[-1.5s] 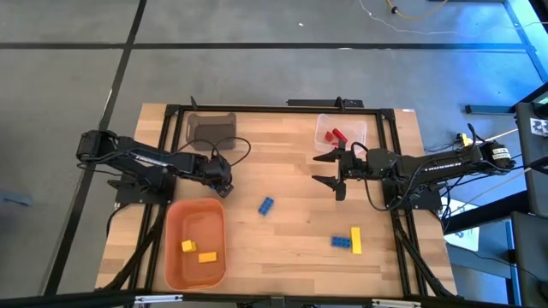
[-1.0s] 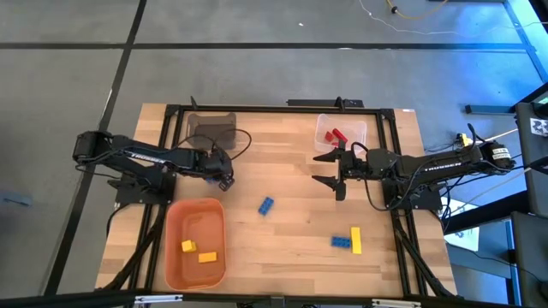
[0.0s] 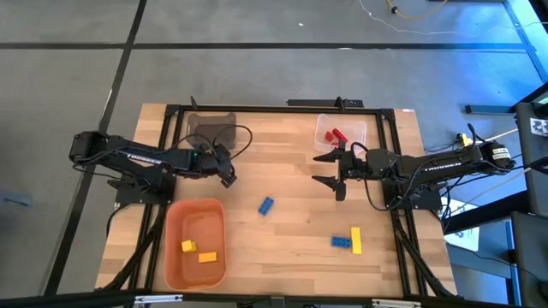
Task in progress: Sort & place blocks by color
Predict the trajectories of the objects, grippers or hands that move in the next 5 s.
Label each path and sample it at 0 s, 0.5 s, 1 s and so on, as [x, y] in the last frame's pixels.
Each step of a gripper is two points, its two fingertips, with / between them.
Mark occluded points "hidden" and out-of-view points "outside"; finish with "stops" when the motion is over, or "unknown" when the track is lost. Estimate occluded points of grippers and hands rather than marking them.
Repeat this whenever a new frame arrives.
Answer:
robot's left gripper: [227, 161]/[228, 162] [204, 154]/[211, 159] [198, 154]/[206, 159] [199, 156]/[207, 161] [199, 158]/[207, 163] [200, 157]/[207, 162] [204, 154]/[211, 160] stops

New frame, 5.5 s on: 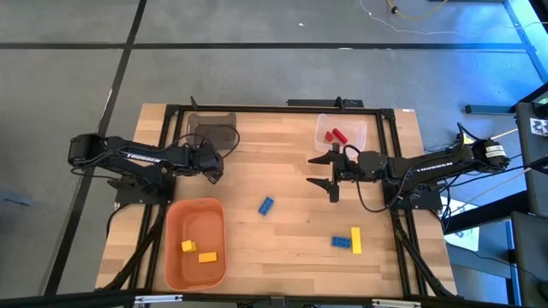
narrow blue block: hidden hidden hidden hidden hidden hidden [235, 146] [229, 129] [218, 114] hidden hidden
robot's left gripper: [204, 158]/[211, 164] [202, 159]/[209, 164] [202, 161]/[209, 166] [203, 164]/[204, 164] [209, 160]/[209, 160] [224, 151]/[224, 151] [242, 159]/[242, 159] [233, 128]/[233, 128] [221, 124]/[221, 124] [216, 134]/[216, 134] [215, 133]/[220, 135]

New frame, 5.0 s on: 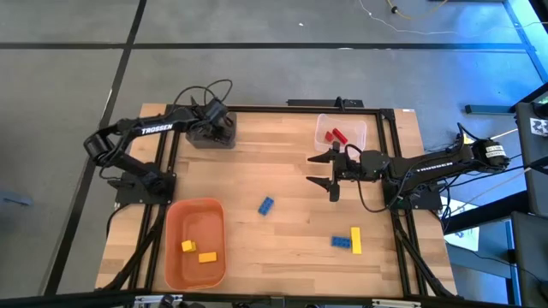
wide blue block: [341, 242] [341, 242] [341, 242] [341, 242] [341, 242] [341, 242] hidden hidden hidden [277, 200] [269, 183]
robot's left gripper: [215, 133]/[220, 135] [239, 129]/[243, 134] [239, 163]/[241, 171] [238, 163]/[239, 171] [238, 166]/[239, 174] [238, 165]/[239, 174] [238, 165]/[239, 174] [238, 165]/[239, 173] [239, 165]/[239, 174] [238, 165]/[239, 174] [251, 171]/[251, 184]
robot's right gripper: [306, 177]/[307, 160] [306, 177]/[307, 160] [306, 176]/[307, 158] [309, 194]/[305, 175] [336, 233]/[342, 218] [337, 249]/[340, 231] [338, 249]/[341, 232] [338, 246]/[339, 237] [312, 234]/[312, 226] [273, 202]/[272, 193] [265, 190]/[265, 181]

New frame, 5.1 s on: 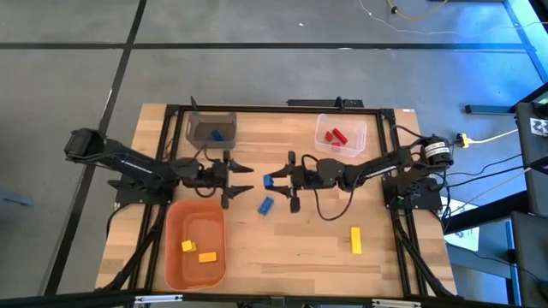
wide blue block: [268, 181] [268, 177] [268, 178] [267, 178] [257, 172] [238, 162] [227, 149] [219, 126] [218, 117] [223, 119] [229, 121]
robot's left gripper: [254, 171]/[254, 186] [265, 176]/[265, 192] [276, 175]/[276, 192] [275, 176]/[276, 184] [267, 170]/[269, 178] [240, 161]/[242, 168] [240, 159]/[242, 166] [230, 133]/[235, 138] [211, 125]/[216, 128] [210, 130]/[219, 134] [215, 128]/[225, 133]
robot's right gripper: [265, 188]/[265, 179] [265, 183]/[265, 174] [264, 183]/[264, 175] [264, 185]/[264, 176] [270, 186]/[272, 163] [296, 183]/[297, 159] [298, 182]/[298, 159] [297, 177]/[298, 155] stops

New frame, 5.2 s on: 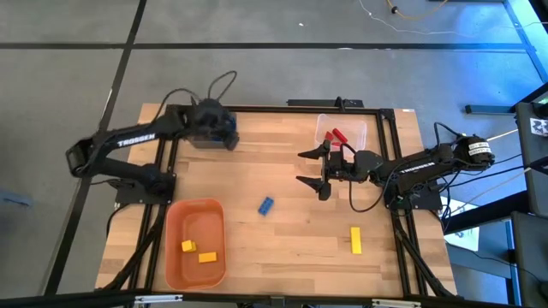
small blue block: [266, 205] [266, 205] [266, 205] [266, 205] [266, 205] hidden hidden hidden hidden hidden [239, 171]
robot's left gripper: [229, 127]/[237, 134] [246, 165]/[246, 177] [243, 163]/[244, 175] [244, 159]/[249, 168] [261, 181]/[268, 191] [265, 194]/[272, 203] [267, 197]/[274, 206] [266, 200]/[274, 208] [265, 200]/[270, 207] [264, 180]/[266, 183] [243, 161]/[246, 165]

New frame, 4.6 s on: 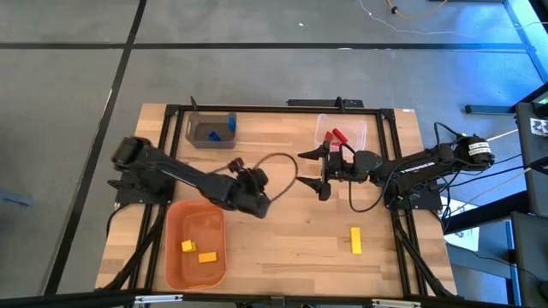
small blue block: hidden [239, 171] [234, 170] [234, 170] hidden hidden hidden hidden [223, 133] stops
robot's left gripper: [260, 171]/[263, 175] [245, 165]/[247, 169] [241, 167]/[241, 171] [240, 167]/[241, 171] [229, 132]/[233, 135] [220, 121]/[224, 122] [221, 123]/[227, 126] [233, 126]/[239, 132] [245, 169]/[245, 181] [241, 173]/[241, 185] [234, 172]/[235, 182]

